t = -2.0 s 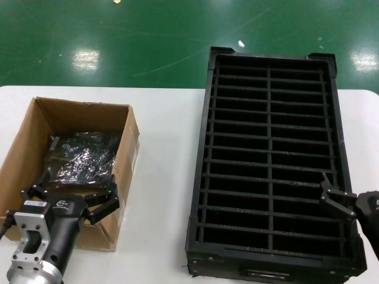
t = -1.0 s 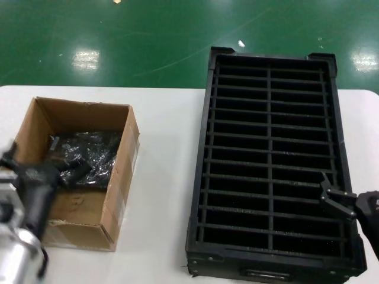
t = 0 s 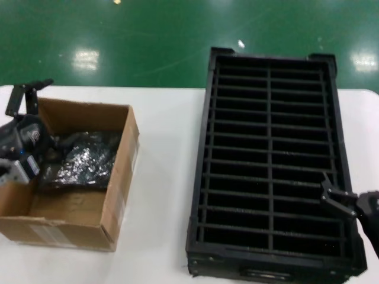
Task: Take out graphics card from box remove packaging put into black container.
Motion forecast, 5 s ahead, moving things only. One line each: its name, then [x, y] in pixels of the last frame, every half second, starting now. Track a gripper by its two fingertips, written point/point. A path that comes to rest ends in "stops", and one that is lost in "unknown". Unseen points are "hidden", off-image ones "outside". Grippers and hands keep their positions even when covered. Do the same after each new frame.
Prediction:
graphics card: [82, 157] [82, 157] [82, 157] [82, 156] [83, 155] [83, 154] [83, 153] [83, 154] [77, 138] [69, 118] [58, 91]
translucent antistatic bag: [83, 159] [83, 159] [83, 159] [84, 158] [84, 157] [84, 156] [85, 156] [85, 156] [81, 140] [76, 121] [68, 93]
robot's left gripper: [50, 84]/[77, 136] [63, 125]/[74, 177] [70, 145]/[73, 195] [58, 130]/[67, 178] [56, 122]/[71, 169] [58, 119]/[74, 164] [62, 122]/[76, 161] [68, 140]/[75, 162] [68, 147]/[71, 157] [62, 132]/[63, 135] [45, 75]/[47, 78]

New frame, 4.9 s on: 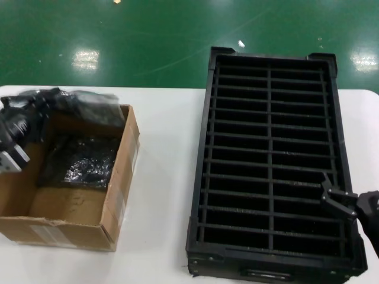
graphics card: [62, 102] [41, 47] [70, 53] [90, 62] [111, 71] [128, 77] [134, 77] [139, 76] [144, 80] [146, 83] [147, 84]
translucent antistatic bag: [72, 105] [50, 45] [81, 54] [98, 62] [116, 71] [131, 77] [136, 77] [140, 76] [143, 78] [144, 79] [145, 80]
robot's left gripper: [53, 89]/[55, 92] [5, 26]/[9, 29] [47, 32]/[51, 36] [95, 59]/[97, 62] [101, 61]/[104, 64] [107, 58]/[109, 61] [112, 54]/[114, 57] [118, 56]/[120, 59] [126, 56]/[128, 59] [133, 56]/[135, 59] [129, 54]/[131, 58]
robot's right gripper: [326, 174]/outside [325, 174]/outside [249, 132]/[304, 102] [182, 106]/[227, 64] [177, 99]/[220, 59] [177, 93]/[207, 65] [172, 84]/[186, 71] [171, 81]/[175, 78] [166, 87]/[168, 84] [162, 93]/[169, 86] [153, 100]/[168, 84]

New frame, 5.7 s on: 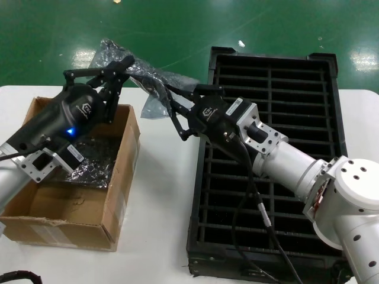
graphics card: [148, 85] [148, 85] [148, 86] [148, 88] [148, 90] [148, 92] [147, 91] [145, 91] [142, 91] [139, 91] [137, 89]
translucent antistatic bag: [145, 82] [146, 83] [147, 85] [148, 88] [149, 90] [150, 91] [146, 89] stops
robot's left gripper: [128, 61]/[130, 65] [125, 61]/[128, 64] [125, 65]/[128, 68] [127, 71]/[129, 74] [128, 71]/[130, 74] [126, 72]/[128, 76] [126, 72]/[128, 75] [123, 69]/[125, 73] [122, 70]/[124, 73] [119, 75]/[121, 79] [120, 80]/[122, 83]
robot's right gripper: [159, 88]/[164, 83] [158, 90]/[164, 83] [156, 92]/[170, 77] [152, 95]/[173, 73] [149, 101]/[180, 68] [152, 94]/[171, 73] [152, 89]/[161, 80] [154, 88]/[159, 82] [153, 89]/[162, 79] [154, 86]/[169, 70] [152, 82]/[163, 71]

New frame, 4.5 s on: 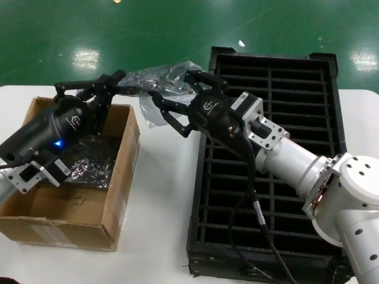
graphics card: [139, 91] [137, 89] [137, 92] [131, 95] [125, 97] [131, 93] [134, 89] [134, 89] [137, 96] [138, 93] [138, 90]
translucent antistatic bag: [146, 91] [146, 90] [143, 94] [137, 95] [130, 96] [137, 94] [144, 87] [142, 88] [146, 92] [148, 87] [148, 84]
robot's left gripper: [119, 75]/[121, 79] [120, 80]/[122, 83] [120, 79]/[122, 82] [116, 77]/[118, 80] [116, 73]/[118, 76] [115, 73]/[117, 76] [116, 78]/[118, 82] [116, 79]/[118, 82] [118, 83]/[120, 86] [121, 86]/[123, 89] [121, 87]/[123, 91]
robot's right gripper: [154, 86]/[169, 70] [152, 82]/[163, 71] [152, 83]/[157, 77] [148, 84]/[153, 78] [134, 99]/[140, 90] [142, 99]/[159, 78] [151, 84]/[169, 66] [144, 84]/[154, 74] [141, 85]/[153, 71] [144, 80]/[162, 63] [153, 75]/[162, 67]

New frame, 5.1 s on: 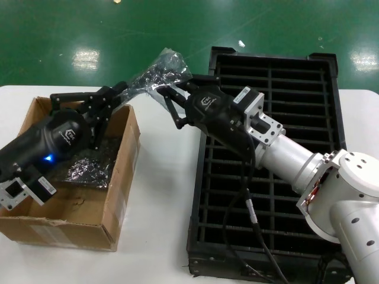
graphics card: [138, 89] [138, 87] [138, 85] [136, 85] [130, 88] [129, 92] [129, 91] [129, 90] [131, 90] [147, 89] [170, 82]
translucent antistatic bag: [148, 83] [148, 83] [149, 82] [147, 82] [142, 86] [142, 89] [141, 88] [139, 89] [138, 89] [143, 89] [155, 83]
robot's left gripper: [121, 87]/[123, 91] [118, 83]/[120, 86] [115, 82]/[117, 86] [113, 81]/[115, 84] [111, 78]/[114, 81] [113, 79]/[115, 82] [114, 77]/[116, 81] [112, 74]/[115, 78] [109, 74]/[111, 77] [101, 72]/[103, 76] [96, 70]/[98, 74]
robot's right gripper: [155, 75]/[161, 69] [161, 74]/[164, 71] [176, 69]/[178, 67] [172, 69]/[175, 67] [155, 76]/[160, 71] [154, 81]/[170, 65] [149, 80]/[167, 63] [144, 83]/[152, 75] [151, 80]/[155, 76] [174, 76]/[178, 70] [201, 67]/[205, 61]

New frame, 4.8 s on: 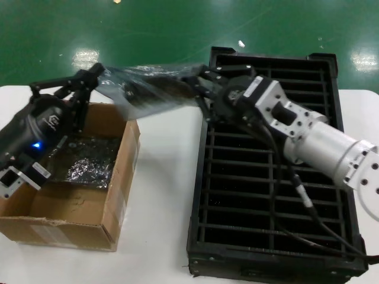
graphics card: [163, 88] [179, 73] [189, 67] [176, 85] [168, 86] [172, 90] [176, 92] [181, 92] [186, 91] [220, 80] [271, 46]
translucent antistatic bag: [150, 90] [162, 73] [171, 67] [158, 85] [150, 86] [153, 91] [156, 94] [157, 94] [159, 95] [163, 92] [203, 79]
robot's left gripper: [96, 69]/[99, 72] [95, 72]/[98, 75] [84, 63]/[87, 66] [99, 59]/[111, 72] [114, 70]/[134, 98] [120, 75]/[139, 102] [126, 83]/[134, 95] [126, 87]/[129, 92] [125, 90]/[128, 94] [123, 85]/[125, 88] [112, 82]/[115, 85]
robot's right gripper: [188, 73]/[192, 67] [211, 52]/[216, 46] [215, 53]/[221, 48] [199, 68]/[203, 63] [190, 68]/[194, 62] [188, 75]/[192, 69] [186, 76]/[190, 69] [189, 86]/[191, 79] [198, 75]/[200, 68] [229, 62]/[232, 55] [283, 28]/[288, 21]

